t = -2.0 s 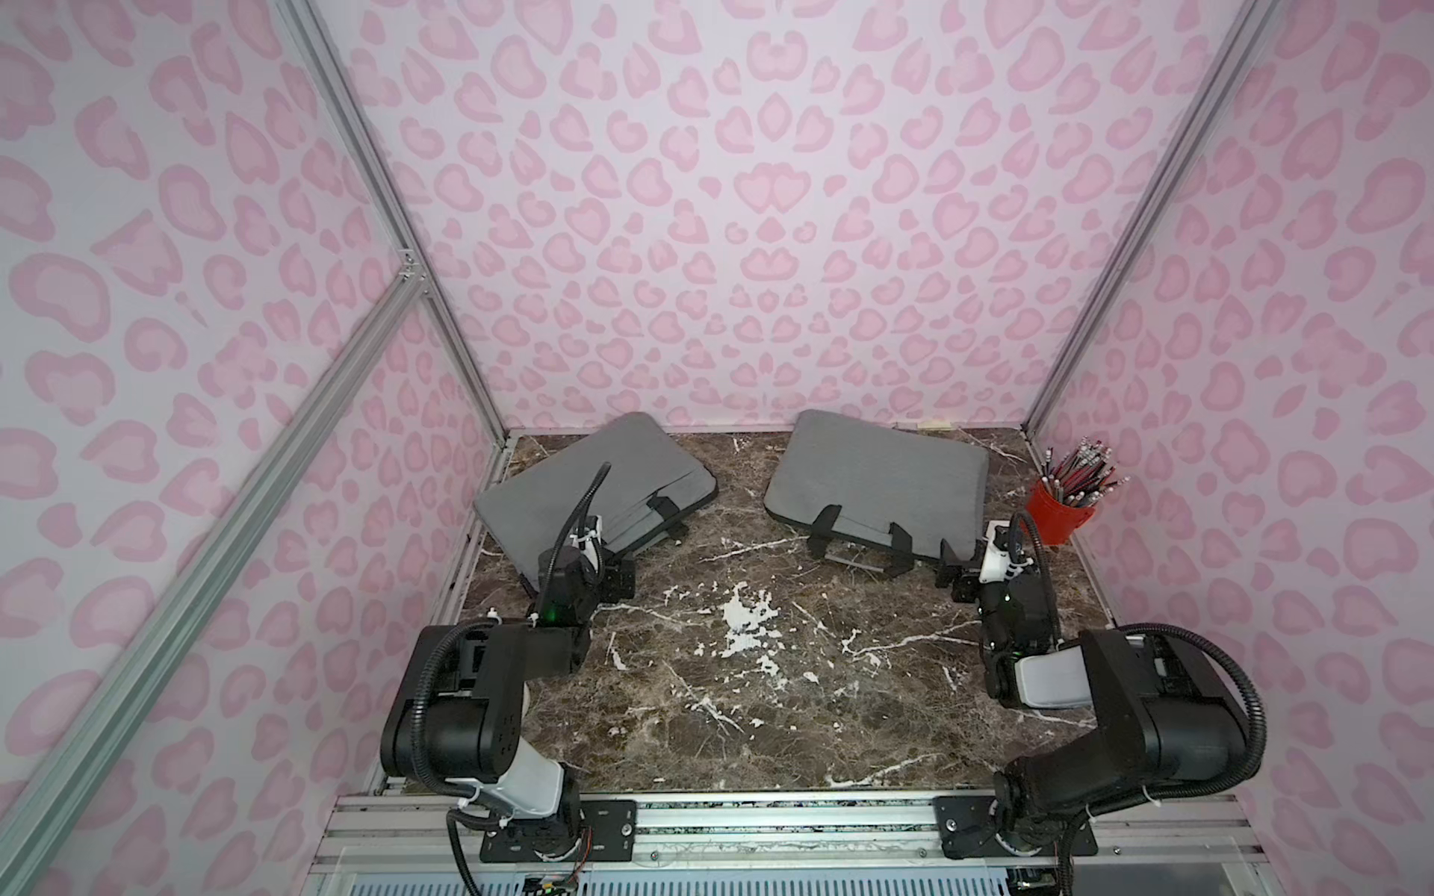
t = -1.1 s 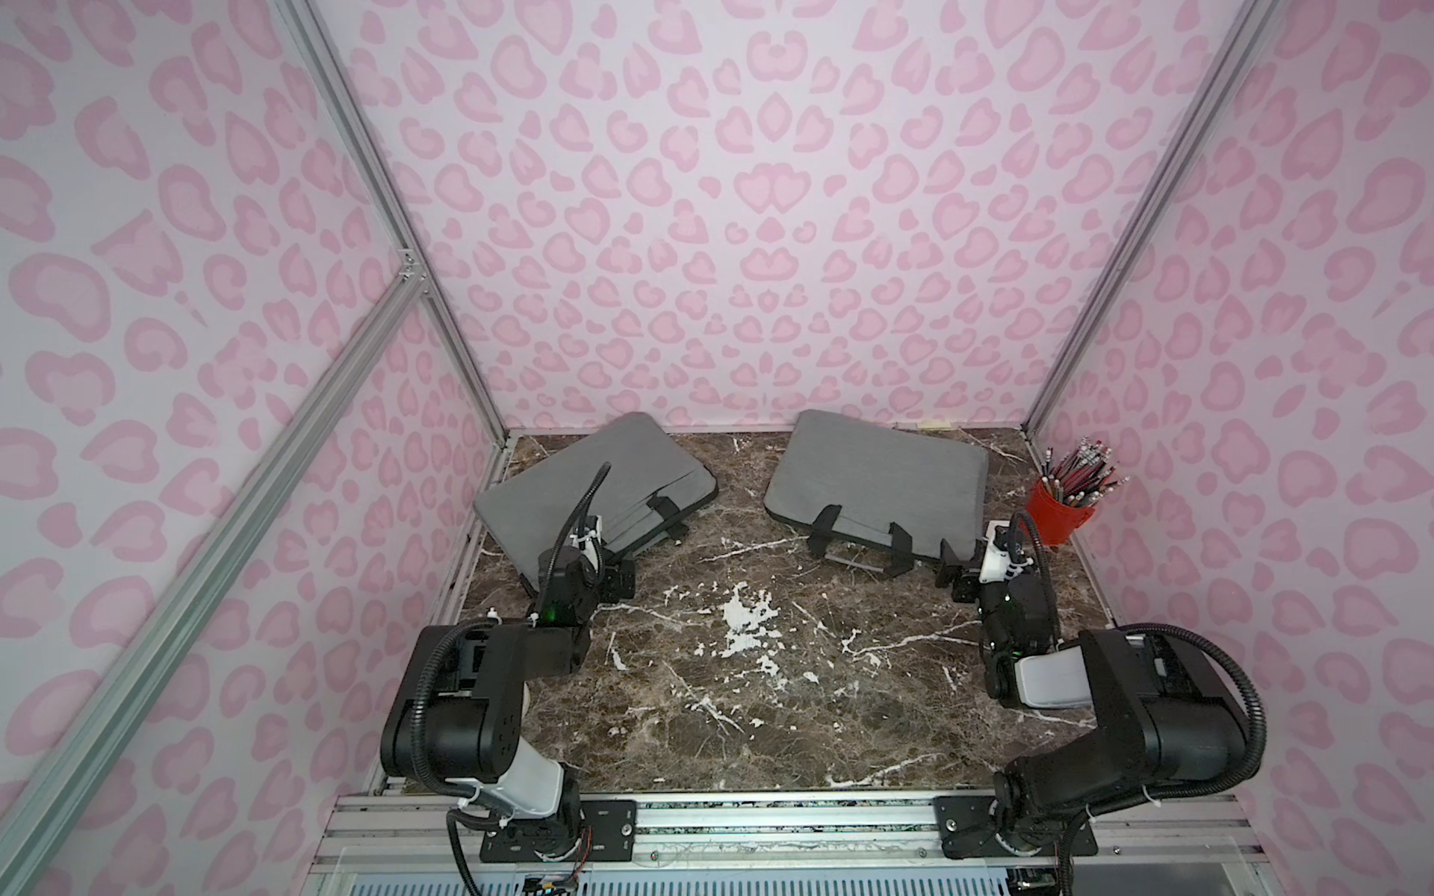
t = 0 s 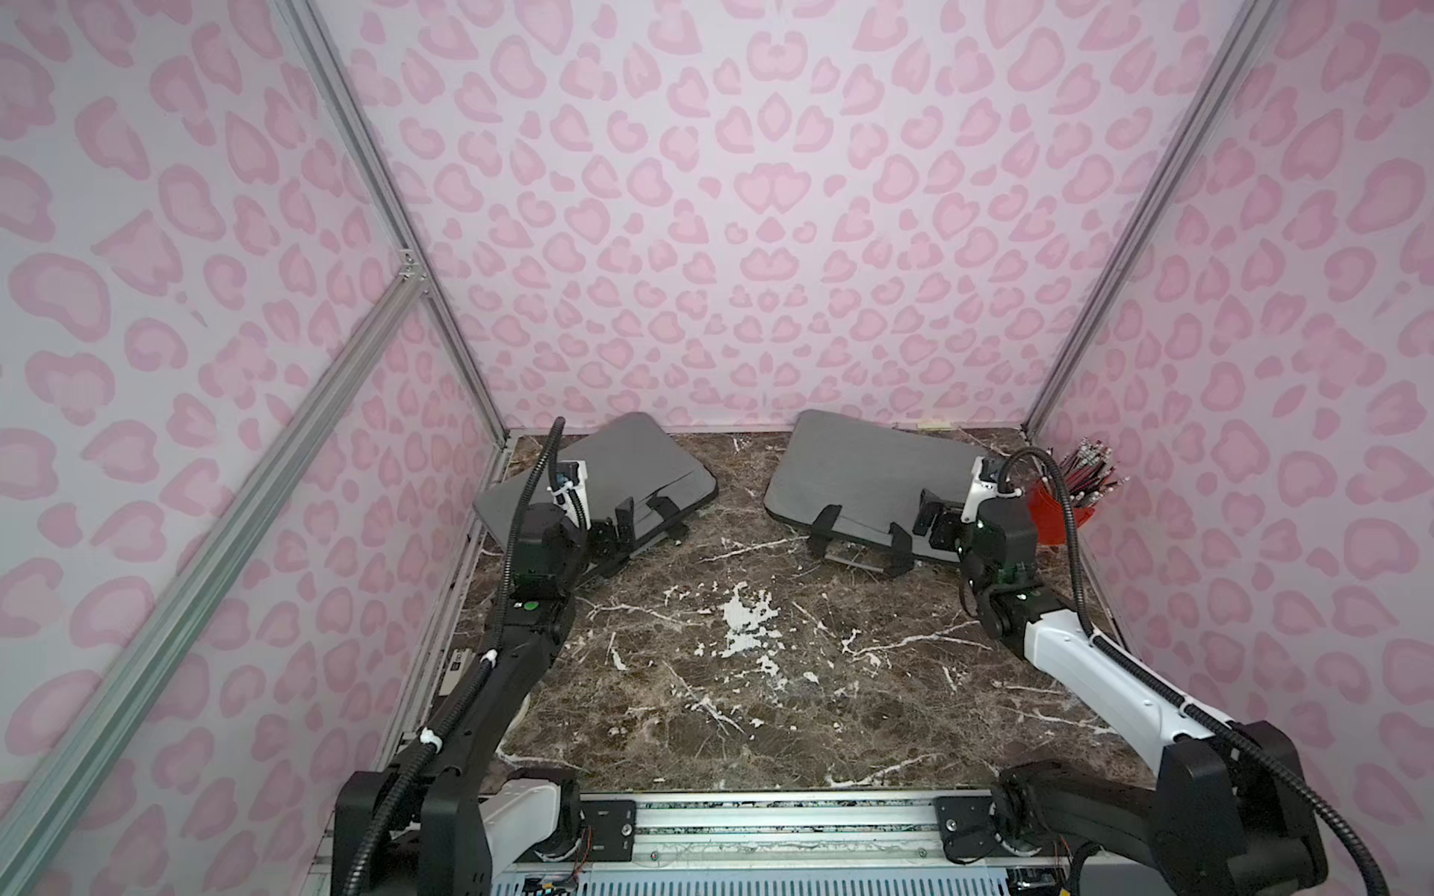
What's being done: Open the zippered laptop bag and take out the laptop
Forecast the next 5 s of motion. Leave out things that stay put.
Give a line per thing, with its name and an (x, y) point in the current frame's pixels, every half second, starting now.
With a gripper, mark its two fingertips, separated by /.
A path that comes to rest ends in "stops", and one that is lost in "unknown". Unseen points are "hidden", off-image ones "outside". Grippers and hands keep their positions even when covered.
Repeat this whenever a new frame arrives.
gray zippered laptop bag: (878, 486) (878, 486) (878, 486) (877, 494) (875, 502) (873, 509) (868, 510) (858, 514) (830, 531) stops
robot's left gripper: (574, 500)/(631, 502) (553, 526)/(611, 513) (544, 530)/(602, 513) (556, 523)/(613, 507) (682, 492)/(717, 515) (806, 479)/(822, 514) (840, 464)/(854, 493) (834, 483)/(834, 484) (794, 505)/(795, 507) (780, 505)/(781, 506) (781, 493)/(782, 494)
robot's right gripper: (926, 493)/(985, 502) (906, 510)/(936, 517) (889, 524)/(919, 530) (897, 534)/(900, 534) (916, 480)/(918, 480) (917, 480)/(919, 480) (912, 490)/(913, 490) (906, 490)/(908, 490) (895, 511)/(914, 509) (985, 555)/(1001, 569) (967, 562)/(972, 577)

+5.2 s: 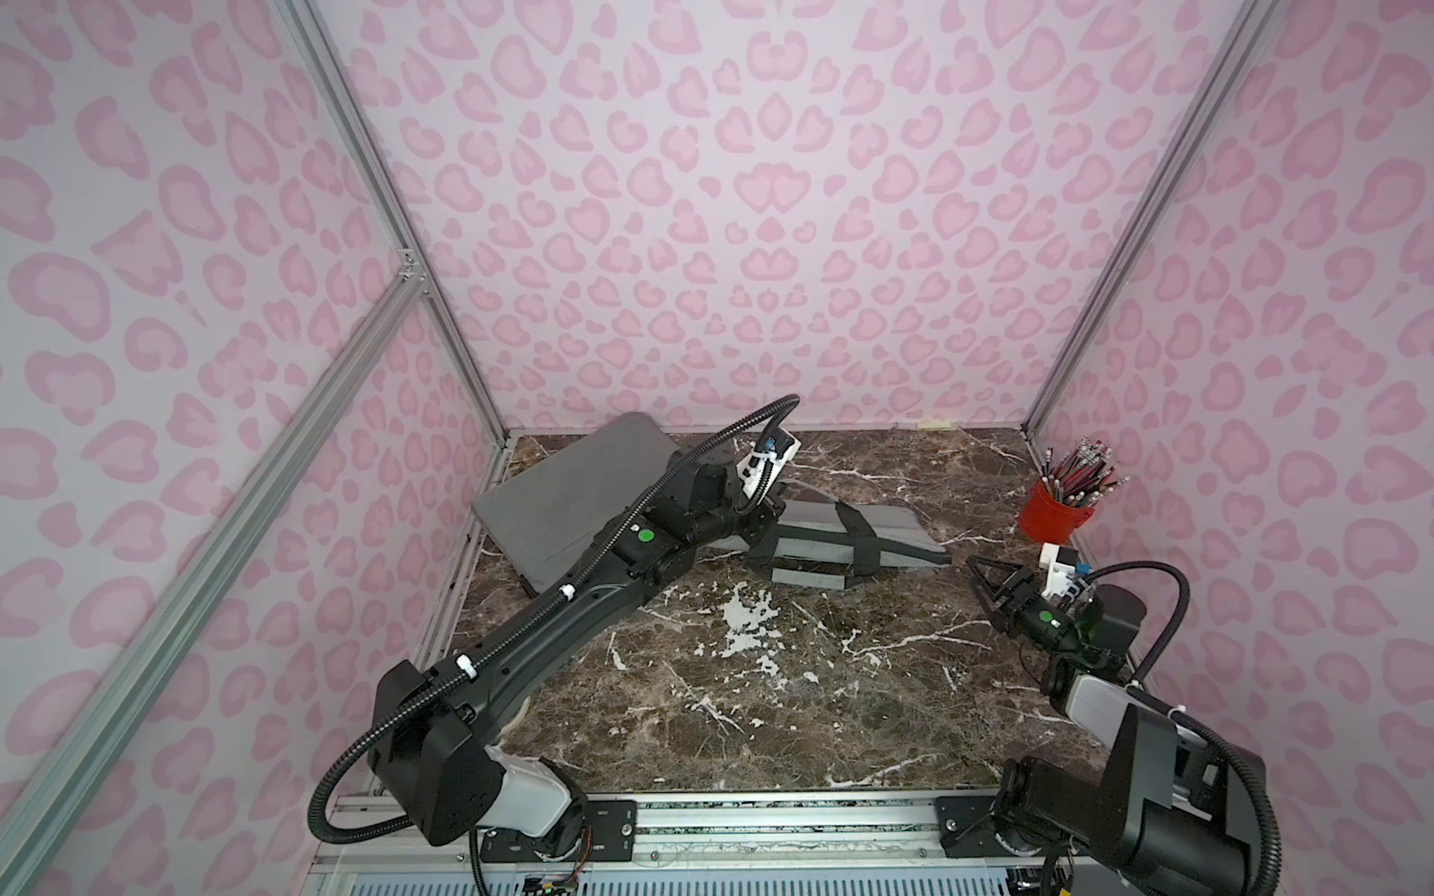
robot's left gripper: (784, 484)/(786, 485) (785, 486)/(787, 487) (787, 489)/(788, 490) (788, 487)/(789, 488) (788, 488)/(789, 489) (788, 486)/(790, 487) (795, 479)/(796, 481) (787, 466)/(788, 467) (796, 496)/(797, 497) (792, 506)/(793, 507) (793, 447)/(795, 448)
robot's right gripper: (968, 559)/(969, 578) (966, 543)/(956, 569) (949, 535)/(936, 559) (955, 534)/(947, 549) (953, 539)/(952, 542) (966, 529)/(965, 530) (985, 505)/(986, 506) (985, 483)/(987, 484) (964, 489)/(965, 490) (947, 517)/(948, 518) (961, 499)/(962, 499)

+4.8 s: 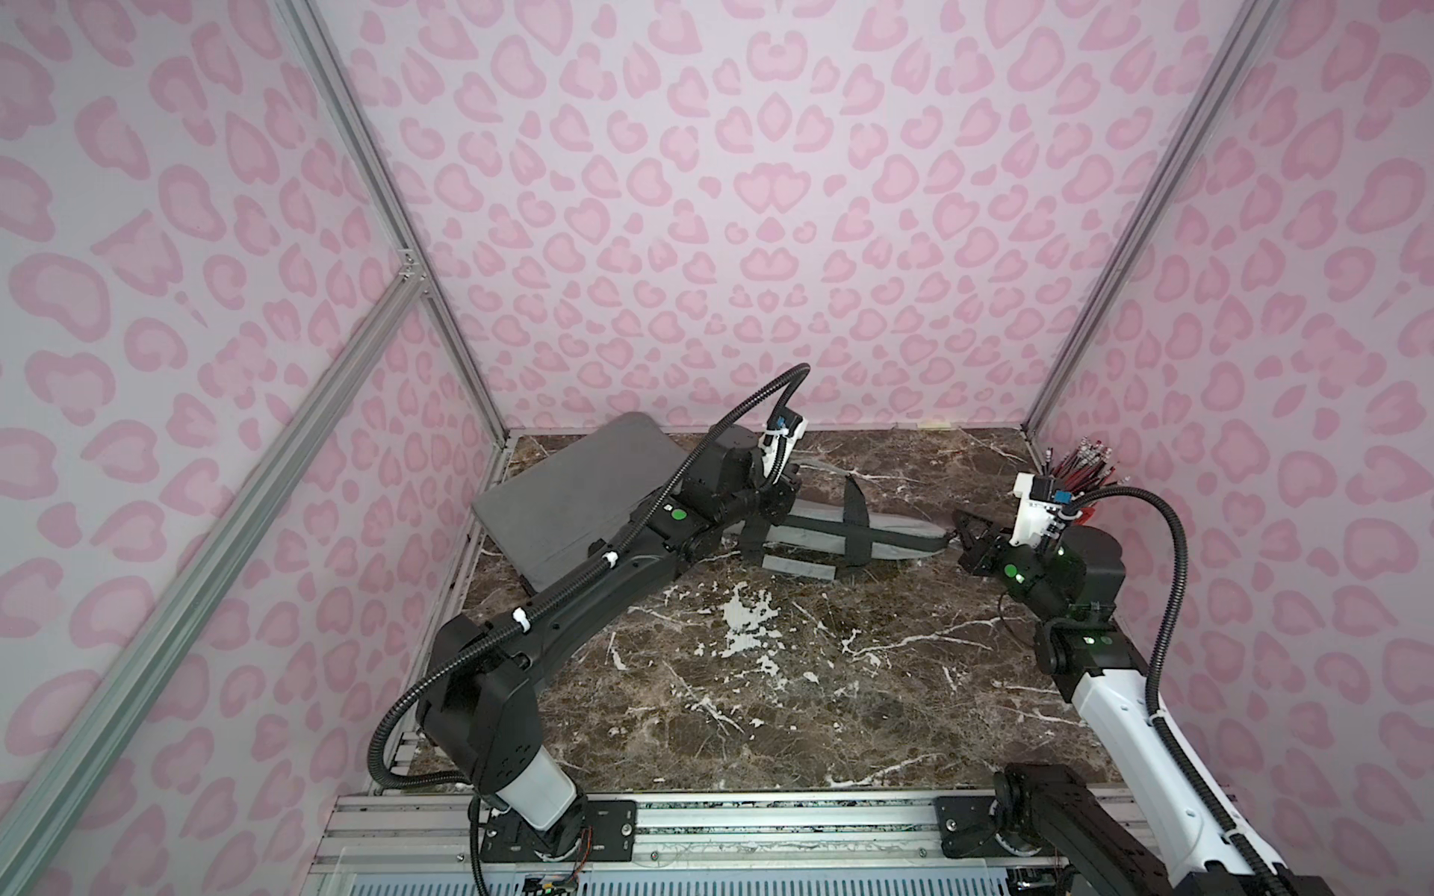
gray zippered laptop bag: (836, 526) (845, 502) (819, 512) (810, 515) (791, 515) (781, 513) (807, 507) (814, 511) stops
robot's left gripper: (797, 468)/(799, 468) (792, 422)/(793, 423) (797, 428)/(799, 429) (815, 428)/(817, 428) (778, 410)/(779, 410) (779, 415)/(780, 415) (789, 409)/(791, 409) (813, 410)/(815, 410) stops
robot's right gripper: (953, 512)/(955, 512) (958, 468)/(959, 468) (928, 461)/(929, 461) (920, 431)/(921, 431) (885, 418)/(886, 418) (829, 422)/(831, 421) (877, 403)/(878, 403) (885, 406)/(886, 406) (855, 422)/(856, 421) (810, 433)/(811, 433) (801, 446)/(802, 446)

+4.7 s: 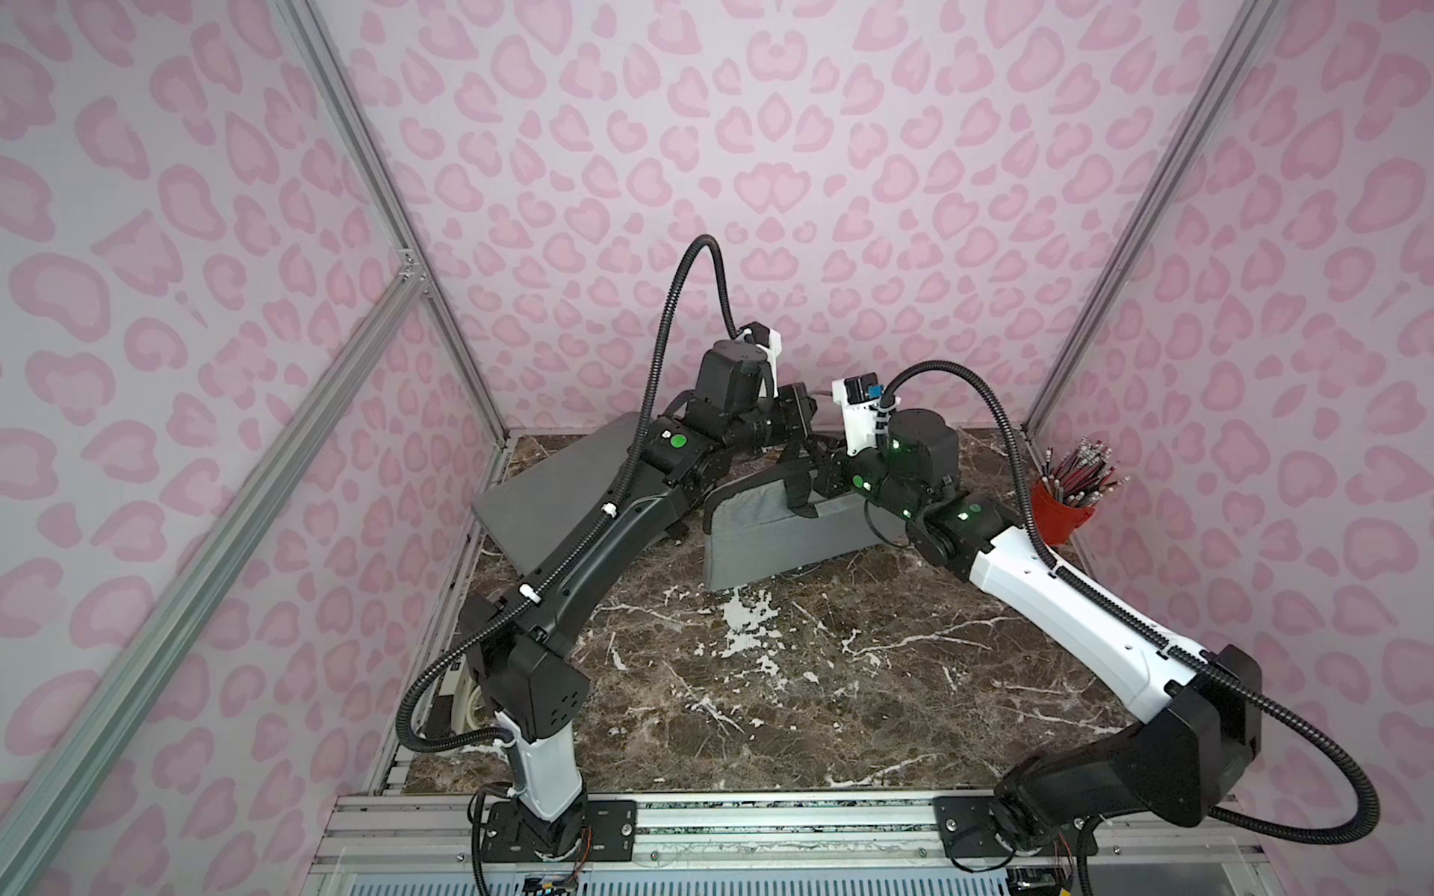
gray zippered laptop bag: (813, 513) (813, 523) (826, 526) (841, 524) (829, 529) (822, 531) (822, 527) (822, 520) (823, 514) stops
robot's left gripper: (816, 404)/(818, 404) (814, 401)/(816, 401) (823, 414)/(825, 414) (849, 428)/(851, 428) (849, 420)/(850, 420) (849, 416)/(850, 416) (840, 414)/(841, 414) (837, 402)/(838, 402) (823, 395)/(824, 395) stops
robot's right gripper: (799, 439)/(801, 438) (808, 448)/(810, 447) (875, 427)/(876, 426) (881, 432)/(883, 432) (847, 442)/(848, 441) (847, 444)/(849, 443) (819, 451)/(820, 450) (803, 444)/(805, 443) (805, 456)/(806, 455) (806, 458)/(807, 457) (782, 453)/(784, 452)

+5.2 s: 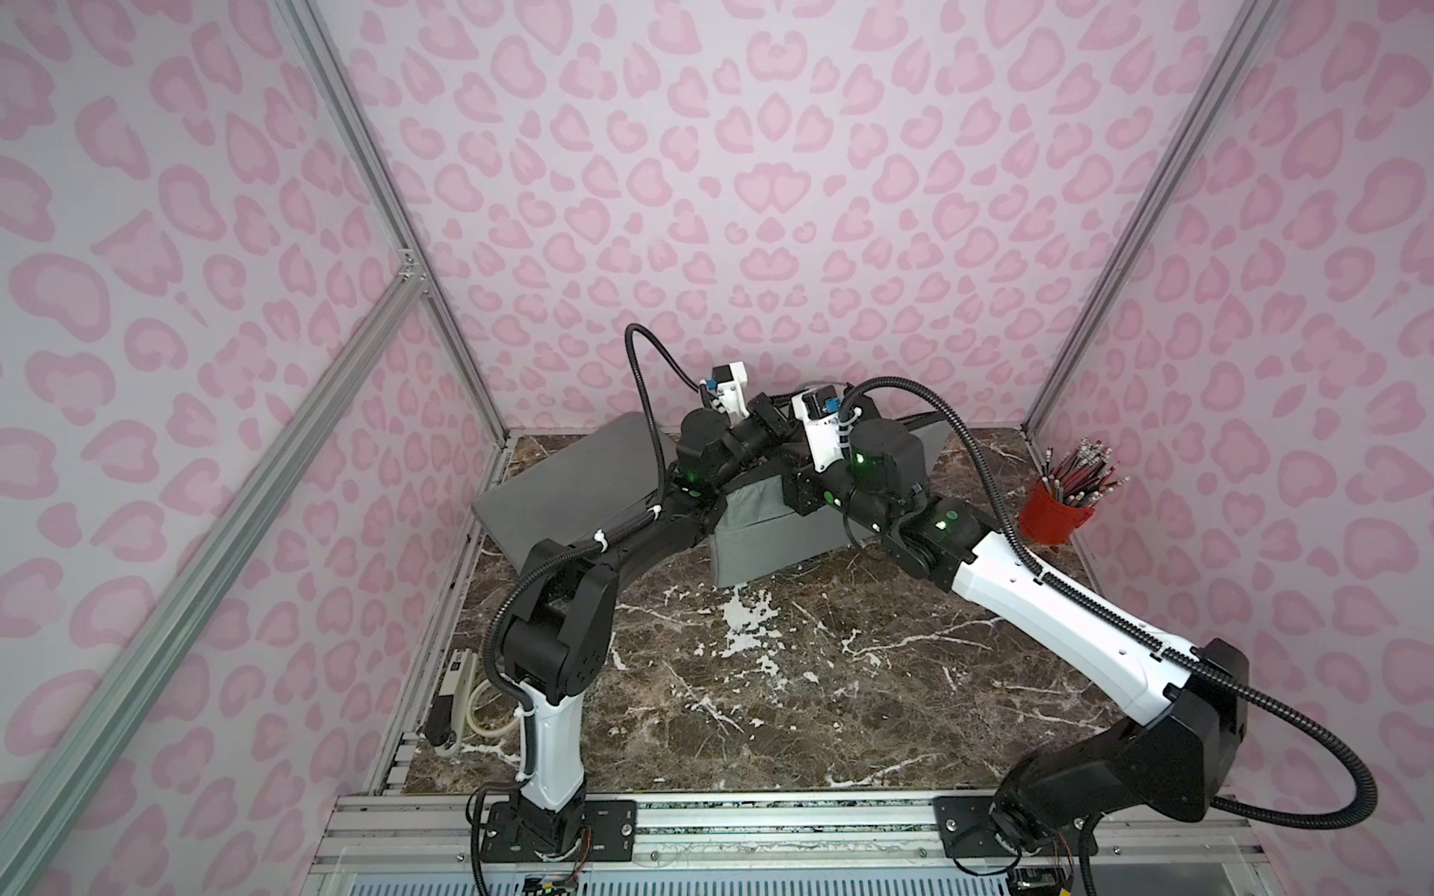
robot's left gripper: (813, 395)/(814, 394) (810, 398)/(810, 397) (823, 405)/(823, 404) (833, 416)/(834, 415) (839, 432)/(840, 433) (838, 436)/(839, 436) (751, 456)/(780, 462) (778, 503)/(801, 516) (758, 526)/(772, 533) (778, 535)/(793, 541) (777, 535)/(788, 539)
robot's right gripper: (773, 453)/(775, 453) (791, 494)/(815, 486) (942, 472)/(968, 485) (940, 454)/(974, 451) (870, 459)/(906, 433) (865, 427)/(868, 424) (857, 410)/(859, 410) stops

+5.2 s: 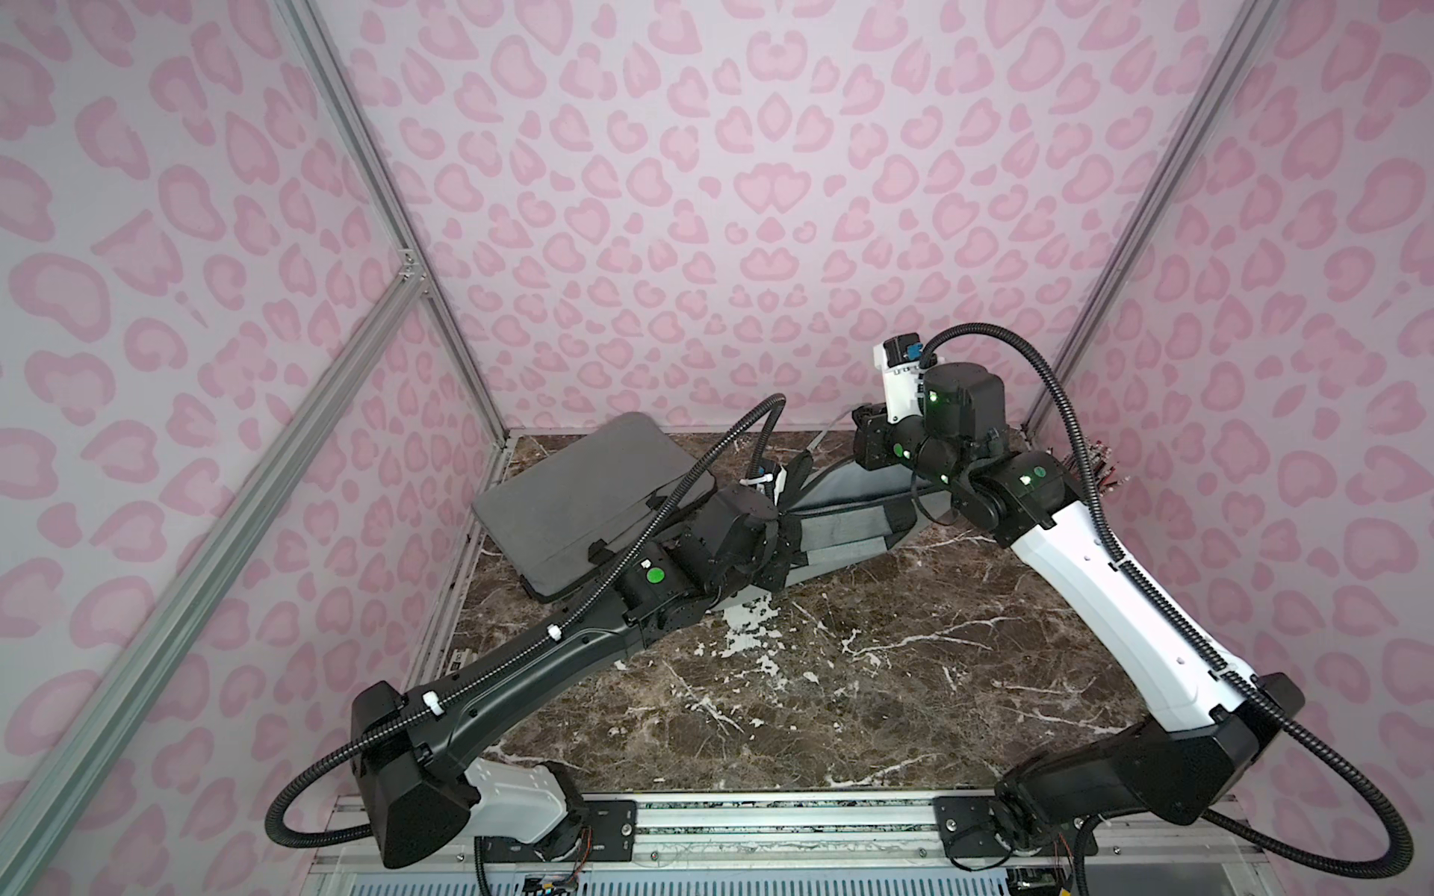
gray zippered laptop bag: (836, 520) (835, 526) (834, 531) (839, 530) (842, 526) (847, 530) (865, 551) stops
robot's left gripper: (777, 533)/(783, 536) (773, 528)/(774, 528) (766, 526)/(766, 526) (733, 525)/(734, 525) (703, 527)/(703, 527) (689, 534)/(689, 534) (699, 545)/(699, 546) (740, 597)/(752, 603) (732, 591)/(748, 597) (739, 562)/(757, 570) (739, 605)/(753, 612)
robot's right gripper: (852, 412)/(854, 412) (857, 414)/(859, 413) (884, 426)/(886, 425) (897, 423)/(900, 423) (897, 418)/(899, 418) (899, 415)/(901, 415) (899, 414)/(901, 414) (897, 412)/(899, 412) (896, 413)/(897, 413) (899, 430)/(901, 430) (899, 425)/(901, 425)

